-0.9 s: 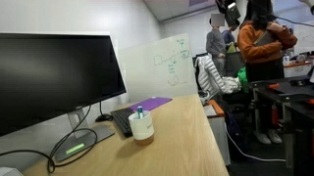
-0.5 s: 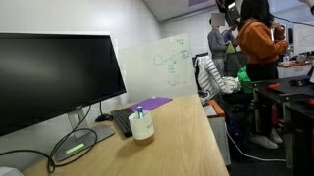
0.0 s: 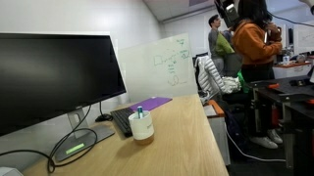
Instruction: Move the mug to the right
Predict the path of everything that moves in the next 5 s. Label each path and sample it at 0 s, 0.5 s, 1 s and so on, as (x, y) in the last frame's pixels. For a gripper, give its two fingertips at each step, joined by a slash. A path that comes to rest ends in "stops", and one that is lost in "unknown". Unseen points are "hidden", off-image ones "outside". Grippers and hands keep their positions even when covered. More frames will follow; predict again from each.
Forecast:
white mug with cork base: (142, 128) (142, 128) (142, 128) (142, 128) (142, 128) (142, 128) (142, 128) (140, 128) (142, 120) (162, 107) (177, 102)
gripper: (230, 27)/(233, 21) (192, 59)/(177, 60) (160, 87)/(136, 90) (151, 107)/(128, 109) (154, 112)/(135, 112) (160, 123)/(141, 124) (153, 127)/(145, 127) (150, 127)/(148, 127) (150, 117)/(148, 117) (171, 103)/(169, 104) (188, 101)/(186, 101)

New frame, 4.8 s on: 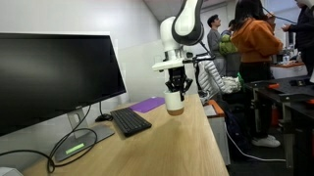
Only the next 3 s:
white mug with cork base: (174, 102) (181, 102) (182, 105) (181, 107) stops
gripper: (182, 100)/(180, 100) (189, 101)/(188, 100) (191, 103)/(189, 103) (189, 106)/(187, 106) (189, 104)/(182, 104) (188, 92)/(172, 92) (191, 72)/(174, 74)

